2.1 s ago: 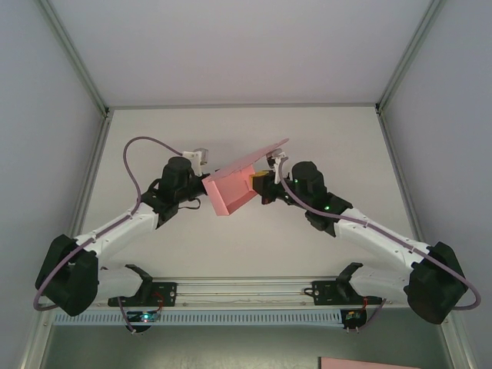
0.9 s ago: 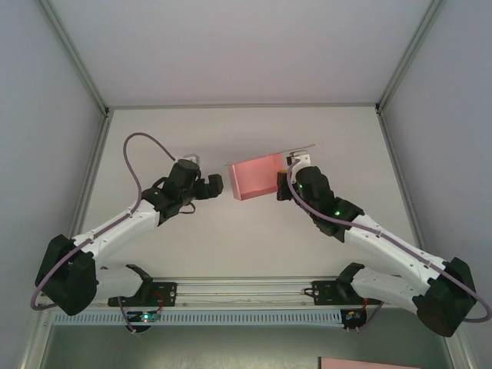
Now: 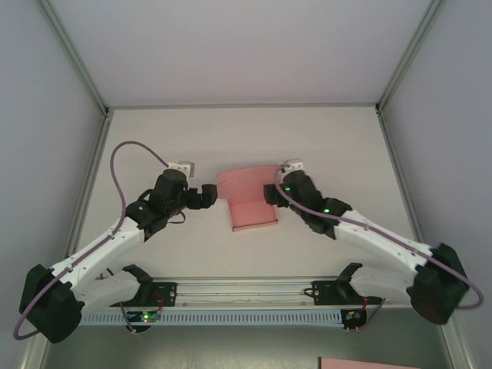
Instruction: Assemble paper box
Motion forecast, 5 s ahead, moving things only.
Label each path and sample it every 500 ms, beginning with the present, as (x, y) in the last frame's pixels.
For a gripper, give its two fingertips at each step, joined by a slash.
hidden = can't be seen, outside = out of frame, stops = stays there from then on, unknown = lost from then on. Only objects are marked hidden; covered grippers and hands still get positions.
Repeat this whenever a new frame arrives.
pink paper box: (251, 198) (251, 198) (251, 198) (252, 198) (247, 182) (248, 183) (247, 189) (244, 200) (241, 205) (234, 201) (234, 205)
robot's left gripper: (187, 186)/(214, 187) (212, 174)/(231, 182) (226, 182)/(233, 187) (229, 185)/(230, 186) (226, 168)/(226, 168) (230, 167)/(231, 167) (226, 172)/(227, 171) (223, 189)/(229, 189) (206, 194)/(231, 195) (195, 191)/(221, 183) (190, 194)/(216, 186)
robot's right gripper: (270, 184)/(292, 180) (268, 167)/(283, 148) (271, 177)/(275, 166) (275, 175)/(276, 173) (271, 167)/(271, 167) (269, 162)/(269, 162) (263, 175)/(264, 175) (266, 188)/(266, 188) (264, 191)/(264, 191) (259, 196)/(259, 196) (258, 193)/(258, 193)

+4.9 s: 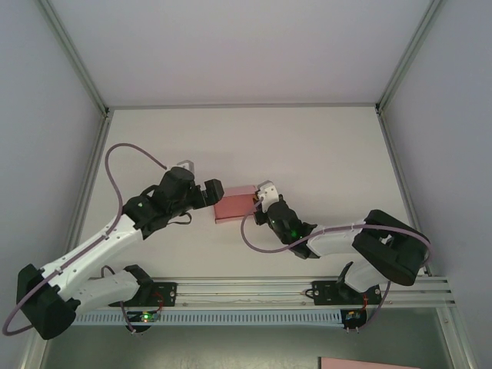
pink paper box: (234, 204) (233, 207) (236, 207) (238, 208) (240, 209) (237, 212) (233, 214) (230, 217) (229, 216) (230, 207) (237, 205)
robot's left gripper: (194, 194)/(219, 186) (201, 200)/(219, 192) (212, 203)/(221, 198) (217, 200)/(221, 198) (218, 200)/(221, 198) (216, 203)/(218, 202) (211, 206)/(212, 205) (209, 207)/(209, 207) (208, 207)/(208, 207) (202, 201)/(211, 196) (243, 182)/(258, 211)
robot's right gripper: (258, 193)/(258, 193) (255, 197)/(255, 197) (251, 213)/(264, 203) (262, 212)/(284, 199) (258, 197)/(279, 195) (249, 202)/(265, 205) (242, 204)/(255, 208) (245, 204)/(262, 208) (238, 207)/(250, 211) (242, 199)/(247, 201) (263, 189)/(268, 196)

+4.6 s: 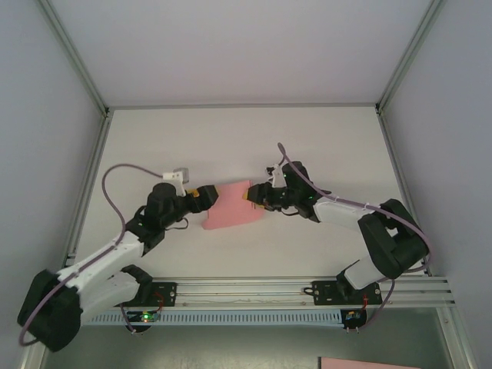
pink paper box: (231, 205) (238, 205) (246, 204) (253, 204) (242, 210) (245, 211) (245, 211) (243, 210) stops
robot's left gripper: (200, 190)/(217, 187) (245, 191)/(255, 221) (242, 193)/(244, 213) (242, 199)/(243, 211) (232, 208)/(233, 220) (235, 206)/(237, 219) (236, 206)/(237, 219) (235, 205)/(237, 218) (235, 201)/(238, 215) (234, 203)/(238, 215) (236, 196)/(243, 214)
robot's right gripper: (245, 195)/(251, 198) (265, 190)/(269, 197) (267, 194)/(271, 205) (280, 174)/(293, 191) (265, 185)/(281, 174) (265, 201)/(272, 195) (268, 199)/(269, 199) (265, 195)/(265, 195) stops

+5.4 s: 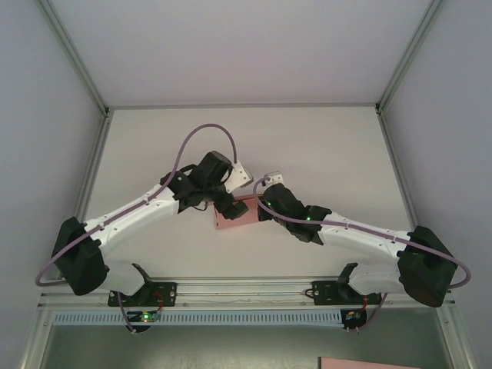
pink paper box: (237, 212) (235, 212) (236, 212) (235, 212) (233, 214) (235, 214) (233, 221) (238, 222) (244, 215) stops
robot's left gripper: (230, 181)/(245, 205) (207, 196)/(221, 206) (213, 204)/(214, 205) (214, 204)/(214, 204) (213, 205)/(213, 205) (215, 204)/(215, 204) (212, 212)/(226, 214) (208, 209)/(235, 209) (207, 207)/(229, 195) (221, 207)/(234, 195) (224, 203)/(232, 195)
robot's right gripper: (262, 196)/(262, 196) (261, 196)/(261, 196) (260, 196)/(261, 196) (260, 198)/(260, 198) (258, 199)/(258, 199) (259, 201)/(259, 201) (259, 208)/(259, 208) (265, 207)/(265, 207) (270, 202)/(270, 202) (267, 203)/(271, 202) (257, 205)/(272, 201)

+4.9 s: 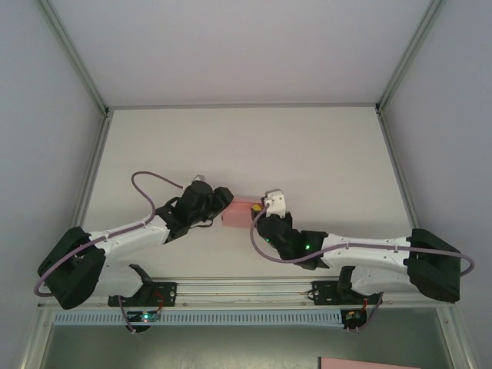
pink paper box: (244, 213) (245, 214) (246, 212) (247, 212) (248, 213) (248, 212) (249, 214) (252, 218) stops
robot's left gripper: (223, 203)/(232, 195) (225, 203)/(233, 196) (225, 204)/(233, 197) (225, 204)/(234, 198) (226, 204)/(233, 199) (225, 203)/(230, 201) (226, 202)/(231, 201) (230, 208)/(244, 208) (217, 201)/(242, 203) (177, 194)/(205, 188) (166, 201)/(194, 193)
robot's right gripper: (257, 204)/(270, 201) (263, 197)/(281, 196) (267, 199)/(278, 200) (271, 201)/(275, 202) (272, 202)/(274, 203) (270, 203)/(271, 203) (269, 203)/(272, 203) (268, 205)/(280, 203) (259, 203)/(283, 191) (252, 223)/(249, 193) (258, 225)/(252, 204)

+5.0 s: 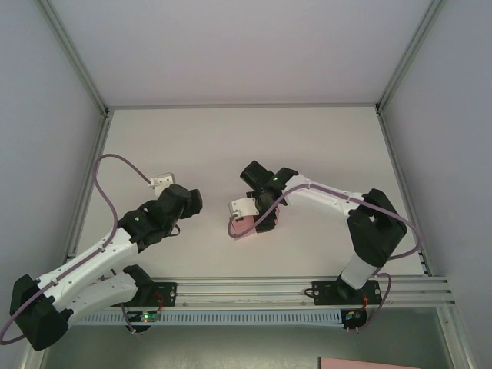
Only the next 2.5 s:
pink paper box: (254, 220) hidden (251, 198) stops
robot's left gripper: (166, 201)/(194, 193) (160, 201)/(188, 192) (158, 203)/(186, 193) (148, 198)/(177, 188) (130, 186)/(158, 179) (139, 178)/(165, 175)
robot's right gripper: (258, 224)/(252, 204) (259, 191)/(259, 179) (251, 203)/(252, 182) (272, 188)/(291, 164) (325, 185)/(353, 184) (321, 163)/(348, 162)

